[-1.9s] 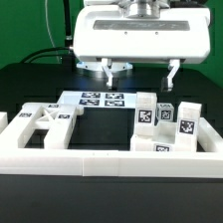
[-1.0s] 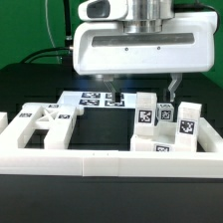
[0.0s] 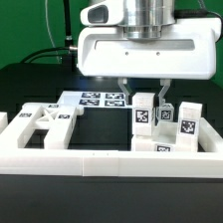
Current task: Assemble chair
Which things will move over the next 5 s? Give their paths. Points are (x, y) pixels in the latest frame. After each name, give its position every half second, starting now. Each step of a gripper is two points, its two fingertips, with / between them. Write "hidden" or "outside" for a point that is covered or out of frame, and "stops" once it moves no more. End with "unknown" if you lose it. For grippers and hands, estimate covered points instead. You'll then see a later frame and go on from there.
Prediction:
white chair leg: (144, 114) (150, 114) (154, 115) (154, 115) (154, 115) (153, 115) (153, 115) (153, 116) (155, 117) (156, 117) (157, 117)
white chair seat with attached leg: (169, 135) (177, 134) (177, 134) (177, 134) (177, 134) (177, 134) (176, 134) (177, 134) (181, 134) stops
gripper: (136, 105)/(154, 105) (148, 104)/(162, 107) (148, 104)/(163, 109) (138, 104)/(174, 109) (131, 106)/(174, 107) (132, 107)/(171, 104) (142, 106)/(160, 105) (145, 106)/(164, 107) (150, 107)/(166, 109) (154, 107)/(164, 110) (153, 106)/(166, 112)

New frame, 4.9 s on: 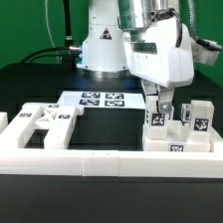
gripper: (154, 106)/(165, 112) (149, 105)/(177, 111) (140, 106)/(181, 109) (135, 108)/(178, 107) (142, 109)/(169, 107) (147, 108)/(166, 108) (151, 108)/(167, 110) (155, 107)/(168, 111) (147, 106)/(179, 112) (142, 107)/(182, 110) (140, 109)/(183, 108)

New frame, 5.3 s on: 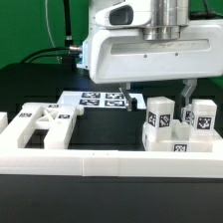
gripper: (137, 110)/(178, 107) (145, 110)/(168, 108) (150, 110)/(169, 109) (151, 109)/(168, 111) (154, 108)/(166, 112) (157, 108)/(165, 112) (146, 107)/(179, 114) (140, 110)/(182, 113) (139, 113)/(181, 112) (150, 113)/(168, 112) (151, 112)/(170, 113)

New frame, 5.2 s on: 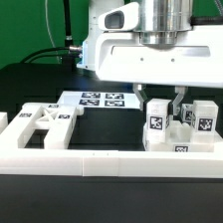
white chair leg: (159, 121) (159, 120) (160, 121) (160, 121) (160, 121) (160, 121) (155, 121) (149, 121) (145, 121) stops
white chair seat with attached leg: (184, 134) (184, 134) (183, 134) (183, 134) (183, 134) (183, 134) (179, 135) (174, 136) (170, 136) stops
gripper: (151, 112)/(170, 114) (156, 111)/(169, 115) (156, 111)/(169, 115) (141, 111)/(180, 117) (137, 113)/(181, 113) (138, 115)/(176, 112) (148, 114)/(166, 113) (144, 113)/(163, 114) (135, 112)/(158, 115) (127, 100)/(167, 104) (127, 101)/(167, 105)

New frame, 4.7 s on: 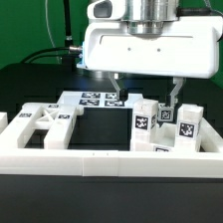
white chair leg: (145, 121) (145, 121) (145, 121) (145, 122) (147, 124) (148, 126) (147, 126) (146, 126) (145, 126) (144, 125) (143, 118)
white chair seat with attached leg: (169, 136) (169, 136) (170, 136) (171, 138) (172, 139) (174, 139) (174, 140) (171, 139) (168, 138) (166, 135) (162, 124)
gripper: (127, 101)/(167, 105) (125, 101)/(165, 105) (130, 117)/(168, 121) (122, 124)/(159, 129) (118, 126)/(156, 131) (122, 124)/(161, 129) (121, 130)/(163, 134) (118, 137)/(158, 141) (127, 140)/(146, 142) (125, 136)/(144, 138) (121, 121)/(140, 123)

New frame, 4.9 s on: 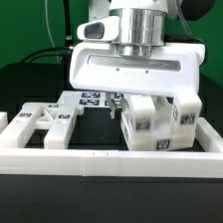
white chair leg: (142, 117) (148, 122) (152, 126) (152, 126) (152, 126) (152, 126) (152, 126) (151, 126) (149, 125) (143, 126) (137, 124)
white chair seat with attached leg: (162, 122) (163, 132) (160, 135) (160, 135) (160, 135) (160, 135) (160, 135) (158, 135) (155, 135) (150, 134) (145, 133)
gripper: (121, 120)/(141, 122) (117, 110)/(135, 112) (110, 103)/(131, 105) (103, 106)/(143, 106) (102, 114)/(138, 107) (104, 122)/(136, 113) (104, 136)/(136, 127) (95, 143)/(127, 135) (95, 145)/(127, 136) (105, 142)/(117, 138) (102, 132)/(115, 129)

